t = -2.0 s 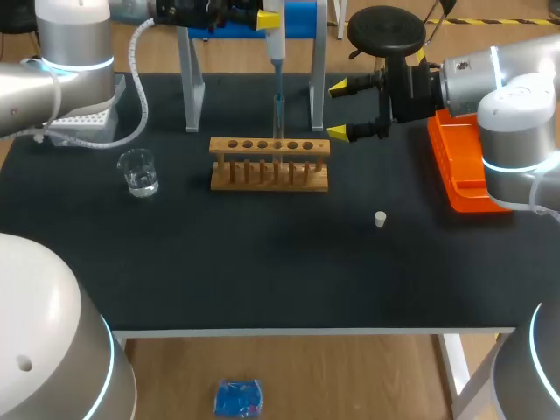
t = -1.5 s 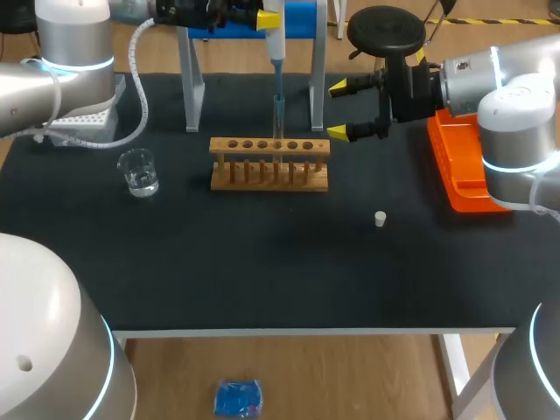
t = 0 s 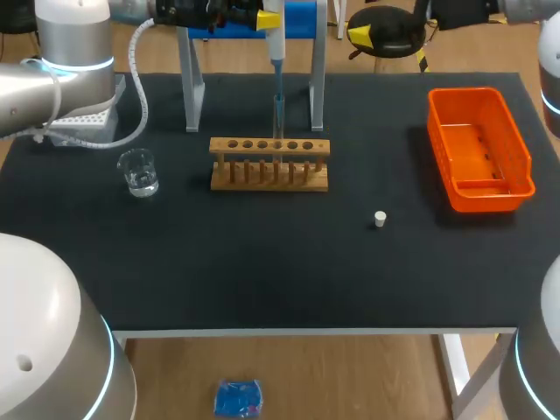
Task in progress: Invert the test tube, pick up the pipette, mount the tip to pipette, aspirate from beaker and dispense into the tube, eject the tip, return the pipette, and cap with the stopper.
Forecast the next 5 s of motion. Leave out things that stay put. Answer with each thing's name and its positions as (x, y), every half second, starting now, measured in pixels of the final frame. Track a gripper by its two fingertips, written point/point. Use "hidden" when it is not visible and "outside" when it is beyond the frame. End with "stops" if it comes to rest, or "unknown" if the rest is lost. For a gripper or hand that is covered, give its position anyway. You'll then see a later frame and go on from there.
robot's right gripper: (347, 35)/outside (343, 31)/outside (329, 22)/outside outside outside outside outside outside outside outside outside

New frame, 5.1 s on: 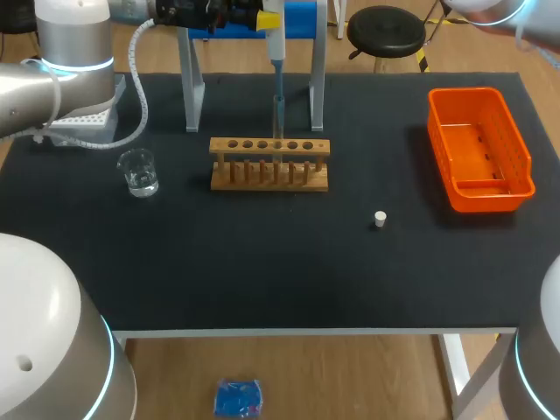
robot's right gripper: outside outside outside outside outside outside outside outside outside (357, 74)/(365, 43) (342, 128)/(348, 96)

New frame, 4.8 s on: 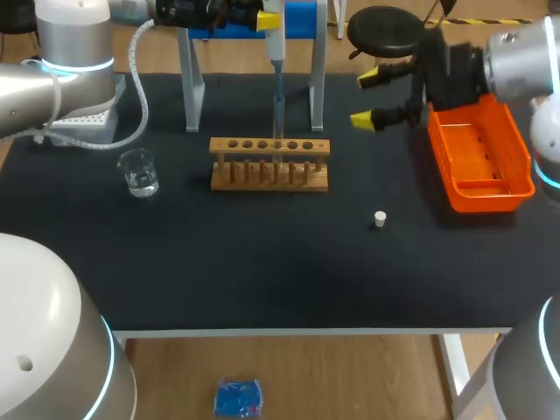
white and blue pipette with tip: (276, 40) (276, 40) (276, 40) (276, 40) (277, 40) (277, 39) (277, 35) (278, 31) (279, 25) (280, 23) (281, 20)
robot's left gripper: (283, 10)/(281, 17) (283, 10)/(281, 17) (283, 10)/(281, 17) (283, 10)/(281, 17) (283, 10)/(281, 17) (286, 9)/(285, 16) (287, 5)/(285, 13) outside/(286, 8) outside/(288, 3) outside/(290, 1) outside
robot's right gripper: (349, 119)/(355, 86) (332, 132)/(338, 100) (323, 135)/(330, 103) stops

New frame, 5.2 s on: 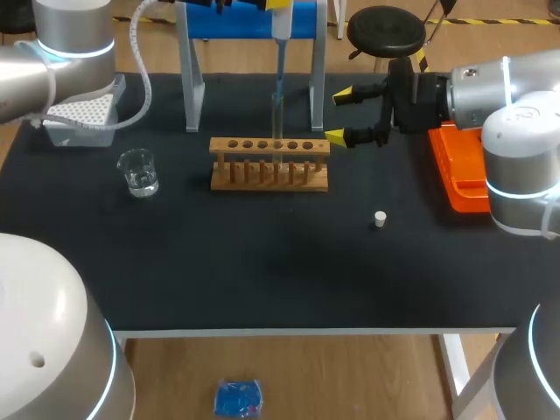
white and blue pipette with tip: (282, 18) (282, 17) (280, 11) (276, 6) (246, 18) (242, 65) (260, 101) (271, 112) (271, 117) (275, 125) (277, 123)
robot's left gripper: outside outside outside outside outside (246, 29)/(246, 39) (268, 70)/(271, 81) (283, 82)/(287, 94) (280, 84)/(282, 95) (282, 96)/(285, 107) (284, 95)/(287, 106)

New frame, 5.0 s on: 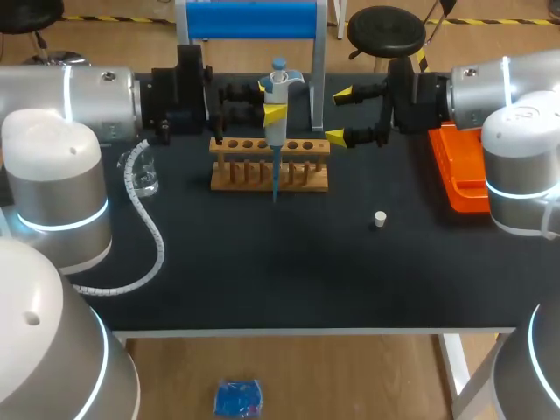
robot's left gripper: (284, 95)/(287, 106) (284, 95)/(286, 106) (284, 95)/(286, 106) (284, 95)/(286, 106) (284, 95)/(287, 106) (284, 95)/(287, 106) (284, 95)/(287, 106) (283, 94)/(286, 104) (284, 92)/(287, 103) (285, 92)/(288, 102) (282, 84)/(290, 116)
robot's right gripper: (323, 135)/(330, 103) (342, 142)/(343, 107) (357, 156)/(354, 116) (323, 154)/(320, 115) (297, 147)/(295, 109) (277, 139)/(276, 102) (263, 131)/(263, 95) (258, 123)/(258, 103) (259, 121)/(259, 110) (261, 120)/(261, 110) (265, 117)/(264, 108)

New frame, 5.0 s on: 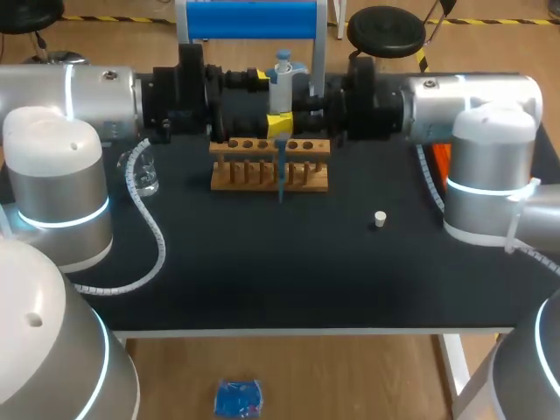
white and blue pipette with tip: (281, 120) (319, 108) (394, 85) (463, 71) (501, 71) (508, 74) (515, 76) (515, 78) stops
robot's right gripper: (265, 117)/(264, 108) (304, 107)/(302, 98) (379, 79)/(376, 70) (456, 67)/(453, 57) (494, 66)/(492, 57) (501, 68)/(499, 60) (503, 72)/(501, 64) (503, 73)/(500, 65) stops

